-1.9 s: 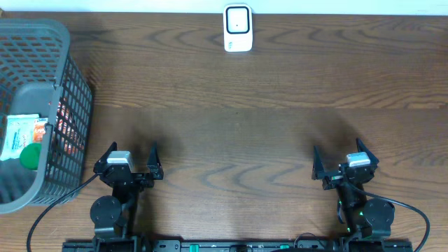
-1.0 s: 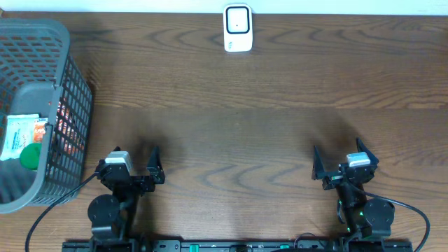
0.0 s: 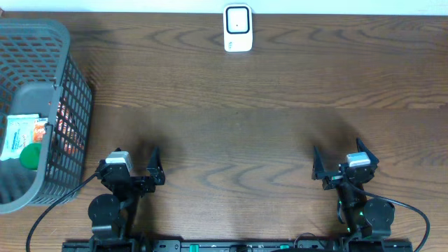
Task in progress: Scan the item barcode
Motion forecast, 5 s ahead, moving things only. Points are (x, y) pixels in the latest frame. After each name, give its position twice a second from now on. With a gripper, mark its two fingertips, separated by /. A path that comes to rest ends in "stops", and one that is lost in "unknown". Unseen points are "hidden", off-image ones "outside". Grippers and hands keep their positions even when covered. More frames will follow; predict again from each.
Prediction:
robot's left gripper: (121, 150)/(156, 149) (121, 150)/(156, 149) (122, 151)/(156, 150) (122, 151)/(157, 150) (127, 151)/(161, 151) (126, 144)/(161, 144) (131, 137)/(165, 138) (141, 138)/(173, 142) (135, 127)/(169, 126) (139, 127)/(172, 128) (135, 127)/(169, 127)

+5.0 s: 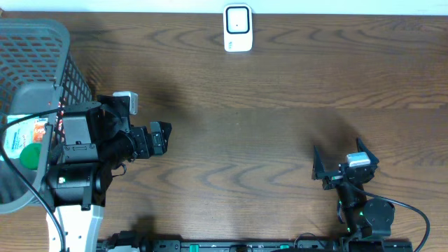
robot's left gripper: (135, 127)/(169, 127) (124, 118)/(160, 115) (109, 96)/(149, 93) (93, 82)/(137, 76) (40, 73)/(85, 53) (4, 87)/(44, 56) outside/(28, 52) outside/(14, 103) outside/(22, 123) (8, 168)/(28, 134) (24, 175)/(43, 144)

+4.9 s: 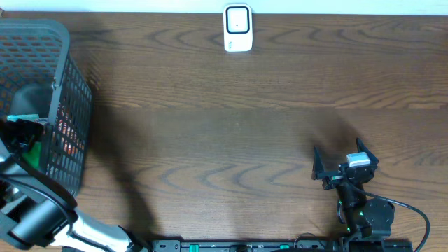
white jar with green lid: (32, 156) hidden hidden hidden hidden (197, 111) (199, 113) (202, 115) stops
robot's left gripper: (20, 174)/(39, 142) (38, 180)/(55, 154) (41, 178)/(55, 157) outside (83, 98)/(101, 73) (169, 111)/(182, 90) (202, 129)/(207, 108) (206, 131)/(210, 102) (174, 102)/(187, 66) outside outside/(8, 80)

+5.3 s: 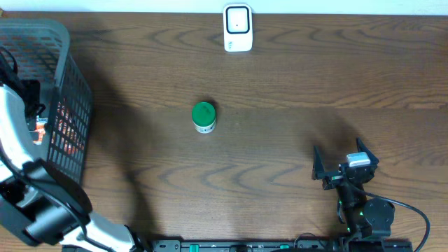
small orange packet: (41, 130) hidden hidden hidden (6, 119) (109, 100) (235, 84) (256, 129) (256, 137) stops
robot's left gripper: (28, 136)/(30, 100) (42, 140)/(40, 108) (46, 141)/(45, 111) (49, 146)/(49, 127) (19, 139)/(18, 121) (64, 75)/(65, 52) (234, 94)/(251, 85) (246, 133)/(267, 130) (244, 114)/(272, 111) (107, 49)/(152, 30) outside

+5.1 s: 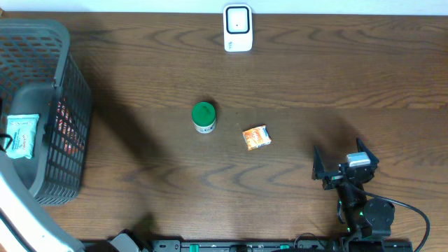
light teal wipes pack: (20, 137) (20, 137) (20, 137) (20, 137) (20, 134) (17, 105) (7, 42) (175, 70) (175, 102) (174, 122) (174, 122)
robot's left gripper: outside (14, 166)/(18, 129) (25, 165)/(28, 131) (23, 163)/(28, 131) (27, 146)/(28, 145) outside (26, 60)/(26, 59) (164, 92)/(165, 91) (167, 122)/(168, 121) (163, 131)/(178, 104) (78, 69)/(100, 34)

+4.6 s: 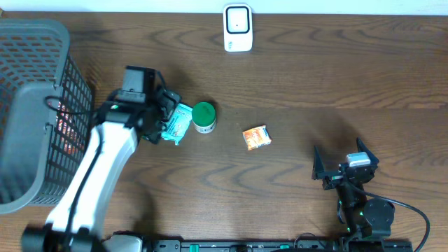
red wrapped snack bar: (64, 128) (64, 128) (64, 128) (64, 128) (64, 128) (64, 128) (53, 125) (125, 98) (197, 72) (265, 57) (289, 94)
robot's left gripper: (159, 124)/(174, 96) (35, 73)/(54, 33) outside/(12, 69) (24, 116)/(51, 92) (44, 126)/(70, 105) (55, 133)/(77, 116) (58, 137)/(59, 136) outside (145, 16)/(147, 16) (267, 59)/(268, 59) (288, 90)/(289, 90)

